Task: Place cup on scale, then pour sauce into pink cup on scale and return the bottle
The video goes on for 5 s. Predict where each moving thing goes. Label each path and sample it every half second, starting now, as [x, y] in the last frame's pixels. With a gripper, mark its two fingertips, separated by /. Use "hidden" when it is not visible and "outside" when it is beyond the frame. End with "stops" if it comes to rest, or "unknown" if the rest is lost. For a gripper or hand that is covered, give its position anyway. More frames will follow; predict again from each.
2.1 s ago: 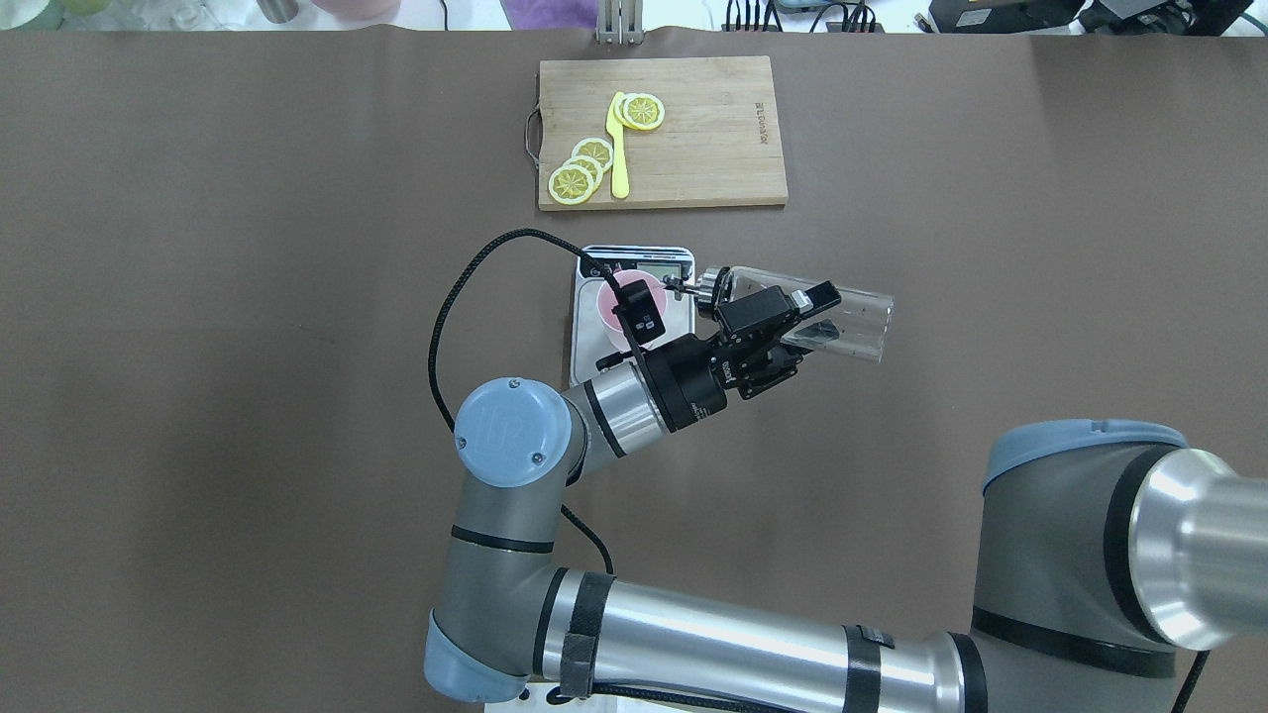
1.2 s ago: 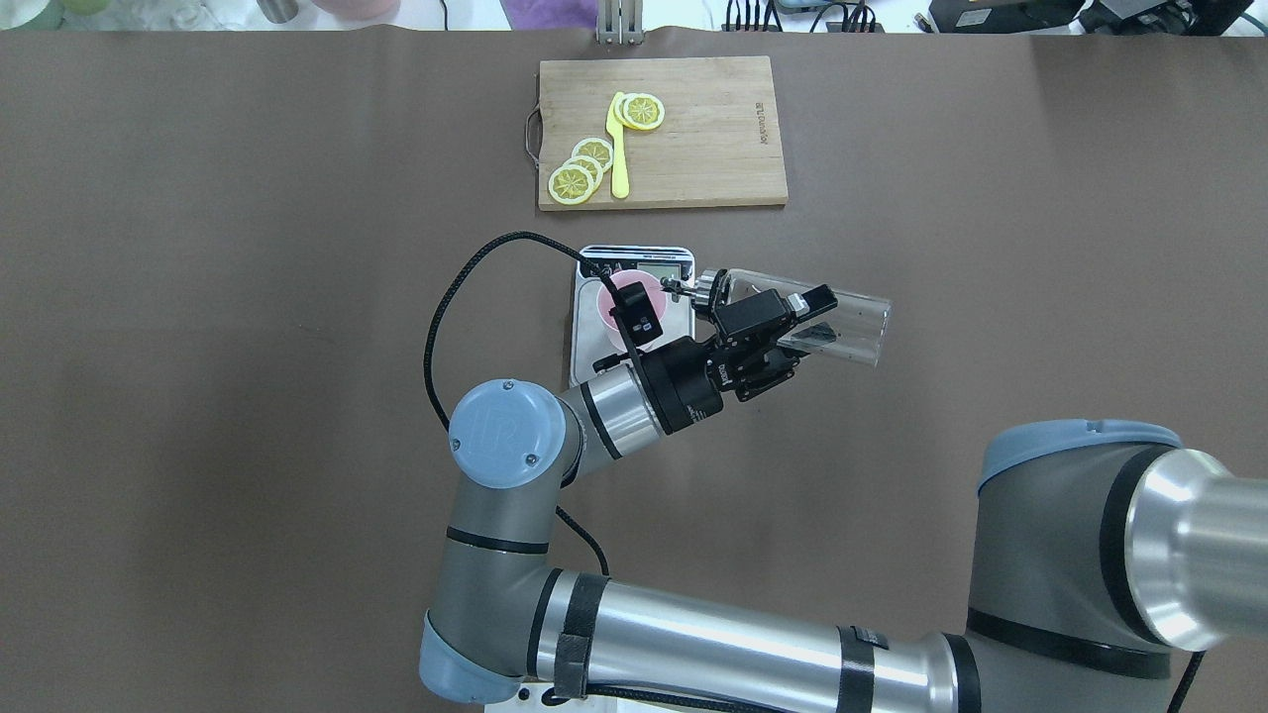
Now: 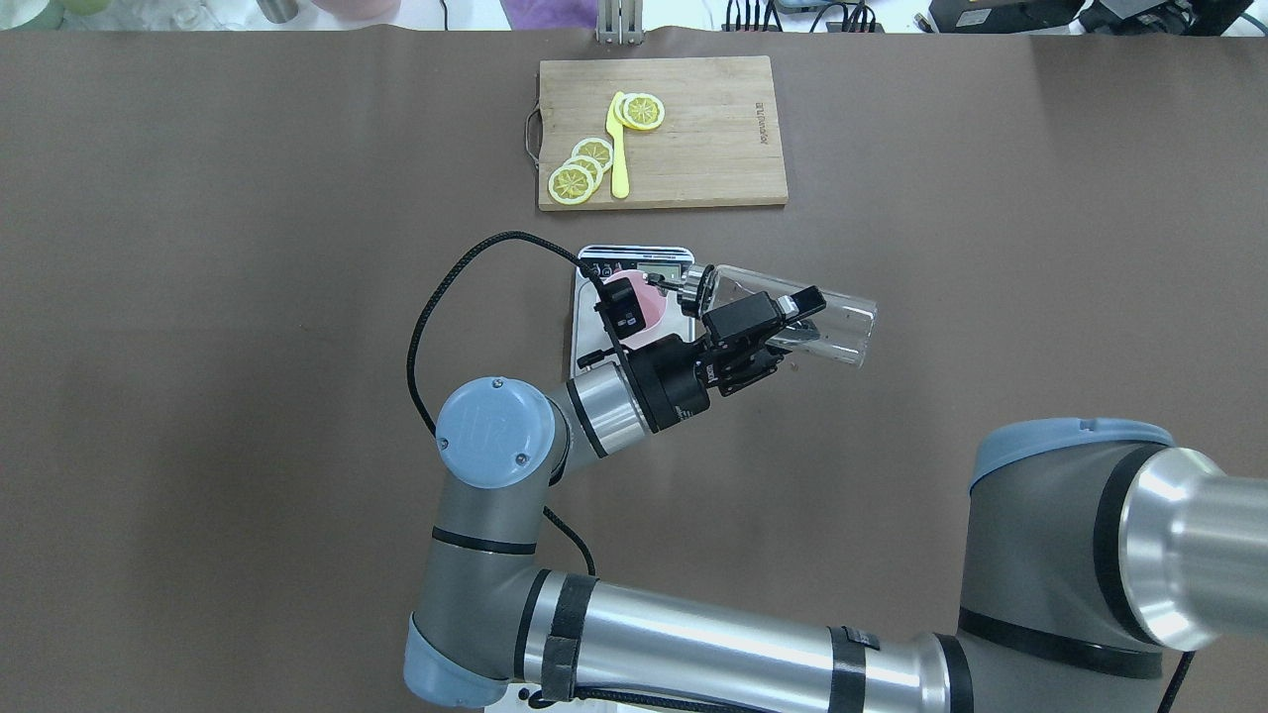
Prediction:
clear glass sauce bottle with metal spout: [783, 313] [772, 310] [758, 302] [777, 293] [795, 283] [837, 262] [888, 231] [921, 188] [963, 162] [1013, 164] [1059, 176]
black robot gripper: [820, 297]/[816, 331] [810, 296]/[805, 329] [800, 290]/[788, 322] [825, 282]/[810, 314] [849, 273]/[832, 306] [893, 255]/[874, 290] [931, 230]/[915, 256] [907, 198]/[915, 183] [914, 197]/[944, 174] [960, 206]/[989, 185] [1015, 216]/[1032, 198]

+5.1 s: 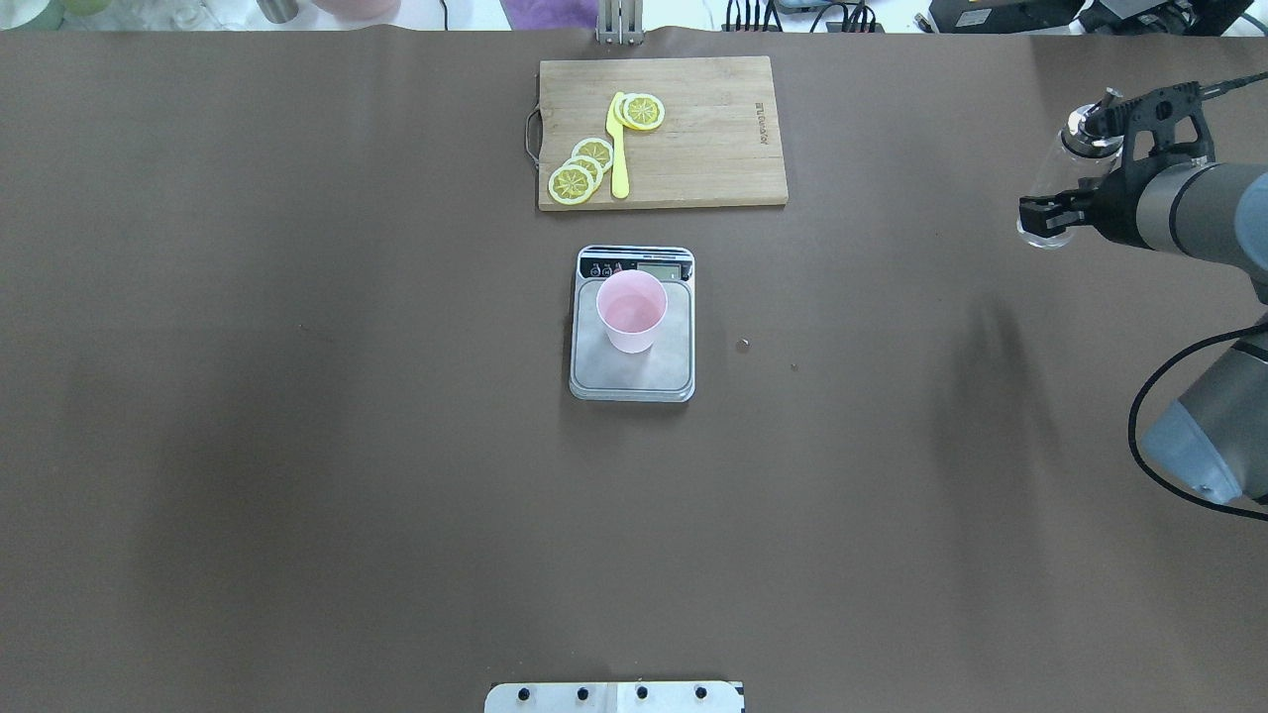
clear glass sauce bottle with metal spout: [1066, 178] [1064, 195] [1070, 207] [1076, 219] [1085, 229] [1093, 235] [1097, 240] stops
black robot gripper: [1022, 218]/[1038, 200] [1019, 227]/[1038, 213] [1024, 236]/[1045, 223] [1031, 246]/[1052, 234] [1039, 254]/[1060, 242] [1048, 258]/[1068, 246] stops

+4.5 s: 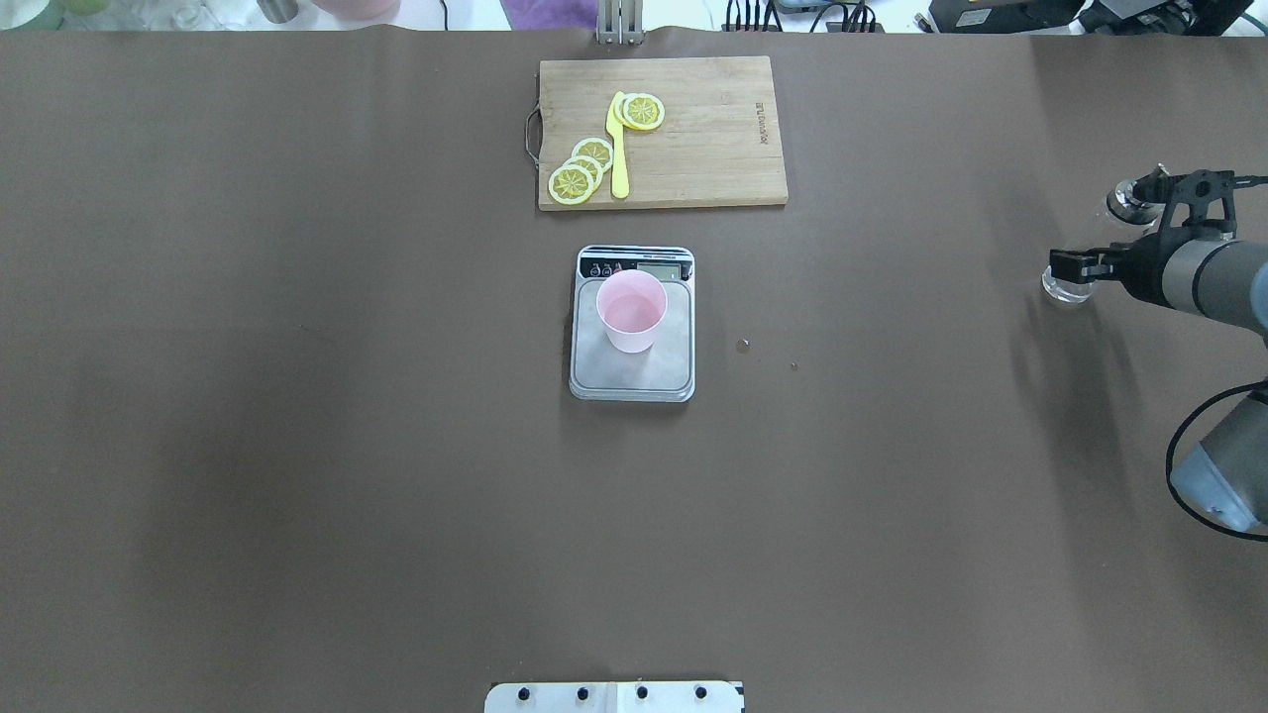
black robot gripper: [1050, 265]/[1074, 254] [1048, 268]/[1073, 254] [1046, 271]/[1072, 255] [1061, 288]/[1078, 272] [1079, 309]/[1085, 293] [1100, 331]/[1096, 315] [1163, 369]/[1157, 353] [1201, 377]/[1194, 361] [1246, 355]/[1236, 339] outside outside

